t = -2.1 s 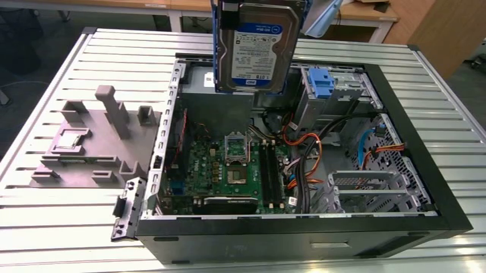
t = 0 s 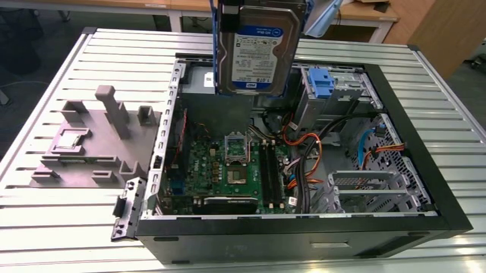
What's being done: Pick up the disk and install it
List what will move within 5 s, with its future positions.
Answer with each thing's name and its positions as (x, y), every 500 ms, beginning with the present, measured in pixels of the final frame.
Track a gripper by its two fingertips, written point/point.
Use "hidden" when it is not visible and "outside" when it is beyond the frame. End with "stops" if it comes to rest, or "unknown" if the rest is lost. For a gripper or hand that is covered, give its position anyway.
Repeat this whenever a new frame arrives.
hard disk in blue caddy: (256, 49) (256, 50) (257, 51) (257, 51) (257, 53) (257, 54) (258, 56) (258, 58) (259, 58) (261, 58) (263, 58)
gripper: (231, 19)/(231, 31) (231, 20)/(231, 32) (231, 21)/(231, 32) (231, 21)/(231, 33) (231, 22)/(231, 34) (231, 26)/(231, 38) (231, 28)/(231, 40) (231, 28)/(231, 41) (232, 28)/(231, 41) (234, 28)/(234, 41) (237, 28)/(238, 41)

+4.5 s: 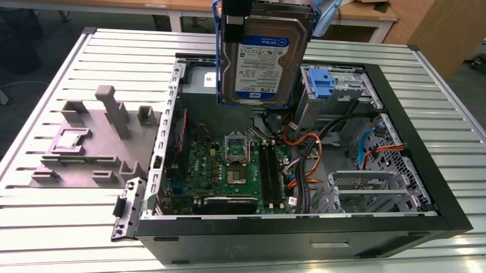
hard disk in blue caddy: (261, 58) (263, 58) (264, 59) (265, 59) (265, 60) (266, 63) (269, 68) (275, 72) (281, 76) (288, 81) (295, 85)
gripper: (234, 28)/(234, 41) (237, 28)/(238, 41) (238, 28)/(238, 41) (238, 28)/(239, 41) (238, 30)/(239, 43) (239, 32)/(239, 45) (239, 37)/(239, 50) (243, 41)/(244, 55) (259, 43)/(261, 57) (265, 45)/(267, 60) (266, 53)/(268, 68)

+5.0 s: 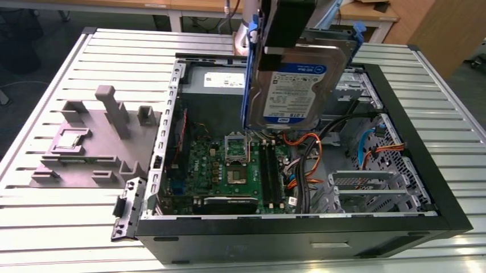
hard disk in blue caddy: (295, 85) (298, 90) (302, 94) (310, 98) (321, 101) (331, 103) (339, 108) (347, 113) (355, 118) (363, 123) (373, 127)
gripper: (266, 53)/(268, 68) (269, 58)/(271, 73) (273, 63)/(275, 78) (278, 68)/(280, 84) (290, 70)/(293, 86) (303, 71)/(307, 88) (309, 77)/(313, 93) (314, 84)/(318, 101) (322, 89)/(327, 107) (334, 92)/(340, 110) (347, 94)/(354, 112)

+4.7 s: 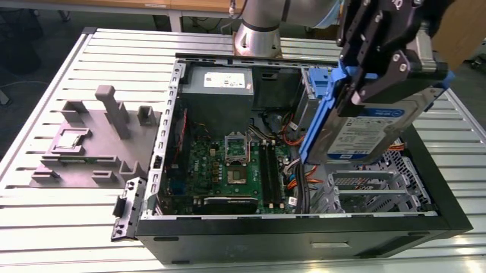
hard disk in blue caddy: (366, 125) (377, 128) (385, 132) (392, 136) (398, 139) (400, 141) (401, 143) (402, 144) (402, 147) (401, 150) (400, 152)
gripper: (339, 93)/(346, 111) (352, 95)/(359, 113) (361, 100)/(369, 118) (367, 106)/(375, 124) (375, 109)/(383, 127) (376, 111)/(385, 129) (379, 111)/(388, 129) (381, 114)/(389, 132) (380, 116)/(389, 134) (380, 119)/(388, 137) (379, 121)/(387, 140)

